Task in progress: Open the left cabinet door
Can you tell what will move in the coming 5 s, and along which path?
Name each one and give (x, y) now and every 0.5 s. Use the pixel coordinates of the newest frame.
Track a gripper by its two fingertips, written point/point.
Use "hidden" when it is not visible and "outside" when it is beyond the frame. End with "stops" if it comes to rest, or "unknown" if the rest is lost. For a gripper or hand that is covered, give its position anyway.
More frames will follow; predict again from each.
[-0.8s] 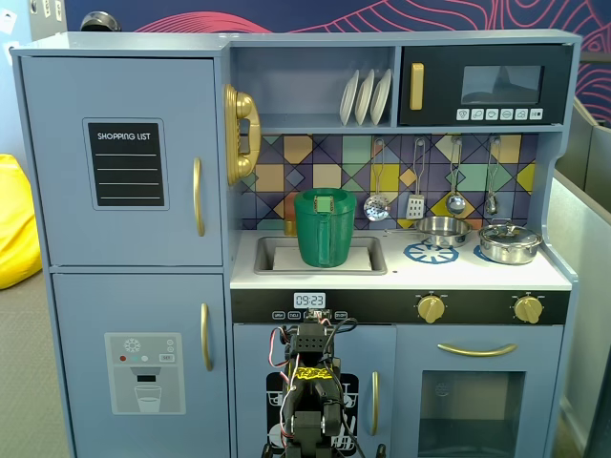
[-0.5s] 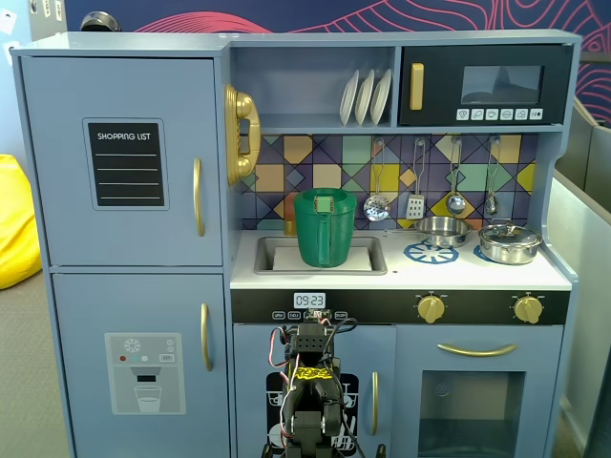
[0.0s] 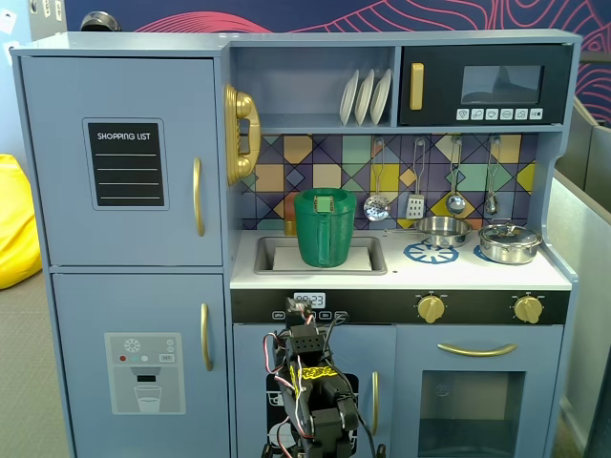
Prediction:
blue cabinet door with shopping list and gold handle: (125, 160) (125, 160) (125, 160) (125, 160) (125, 160) (119, 167) (117, 170) (118, 169) (113, 172) (103, 177) (94, 180)
gripper: (301, 392)/(300, 392) (268, 332)/(267, 332) (233, 256)/(229, 257) (217, 219)/(203, 222) (192, 202)/(179, 207) (162, 205)/(150, 214) (181, 219)/(170, 227) (222, 223)/(210, 228) (225, 218)/(214, 222) (168, 224)/(160, 232) (162, 227)/(154, 233)

